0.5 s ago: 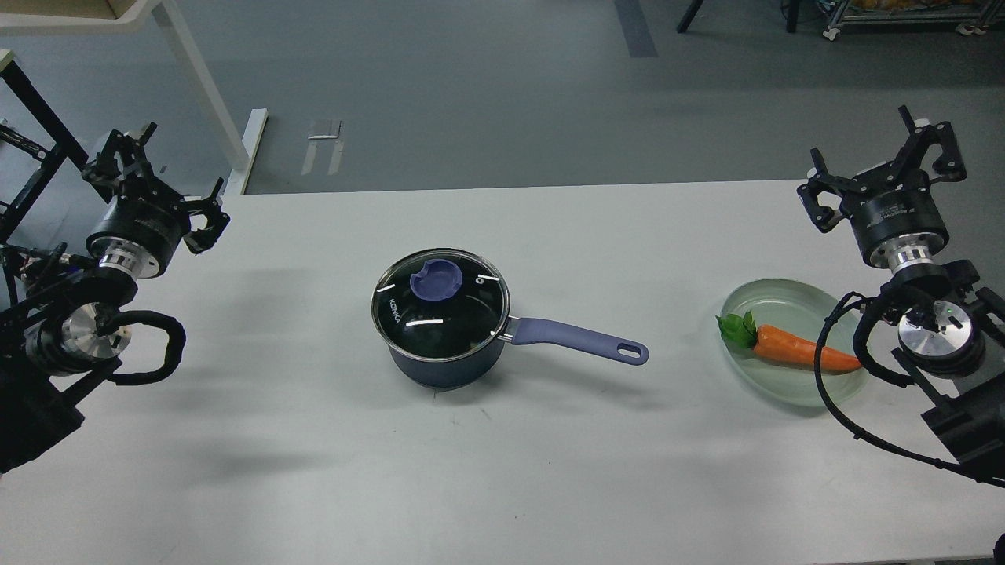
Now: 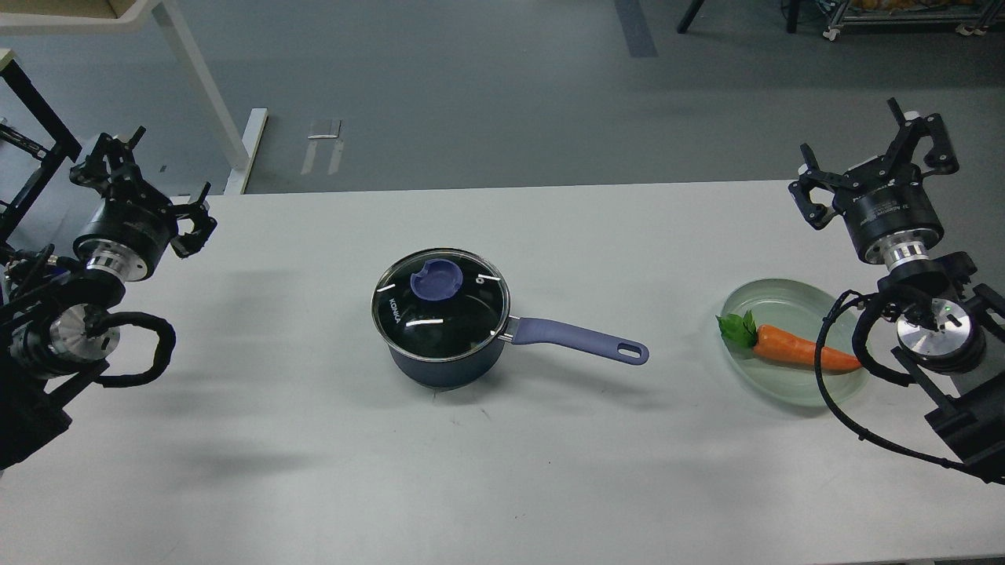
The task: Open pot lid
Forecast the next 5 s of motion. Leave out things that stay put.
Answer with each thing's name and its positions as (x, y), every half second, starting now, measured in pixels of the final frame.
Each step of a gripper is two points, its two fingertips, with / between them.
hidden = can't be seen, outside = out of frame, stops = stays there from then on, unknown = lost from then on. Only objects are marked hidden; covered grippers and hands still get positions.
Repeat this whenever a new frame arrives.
robot's left gripper: (135, 131)/(197, 182) (132, 121)/(193, 175) (135, 122)/(195, 177) (138, 120)/(198, 175) (138, 121)/(198, 175) (141, 120)/(200, 174) (186, 102)/(233, 163) (420, 96)/(402, 138) (509, 278)/(469, 241) (489, 282)/(450, 243) (483, 296)/(446, 251)
robot's right gripper: (899, 104)/(815, 147) (839, 2)/(796, 81) (593, 182)/(636, 184) (554, 358)/(577, 312) (573, 369)/(589, 322) (576, 365)/(586, 338) (579, 356)/(585, 341) (580, 346)/(586, 332) stops

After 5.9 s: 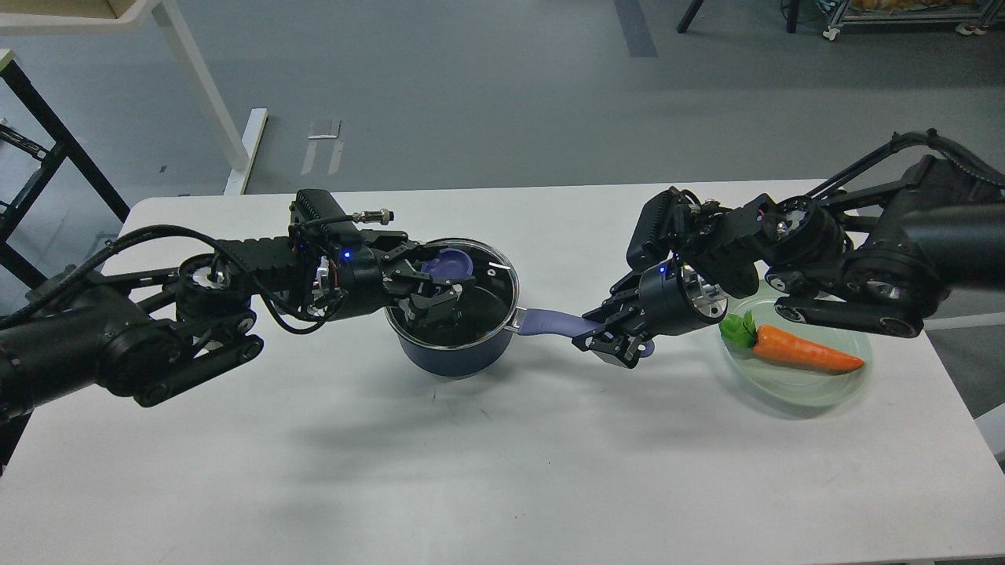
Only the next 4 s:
glass lid with blue knob: (452, 292) (442, 269) (352, 261) (263, 297) (239, 327) stops
robot's left gripper: (474, 282)/(456, 260) (474, 254)/(456, 233) (355, 212)/(334, 197) (261, 283)/(239, 273) (257, 310)/(224, 293) (259, 314)/(214, 293) (224, 207)/(174, 212) (204, 93)/(191, 142) (208, 64)/(239, 125)
robot's right gripper: (582, 343)/(588, 329) (582, 339)/(588, 326) (586, 340)/(592, 326) (588, 340)/(594, 327) (589, 341)/(595, 327) (587, 348)/(601, 318) (577, 304)/(607, 257) (675, 75)/(714, 80) outside/(818, 51)

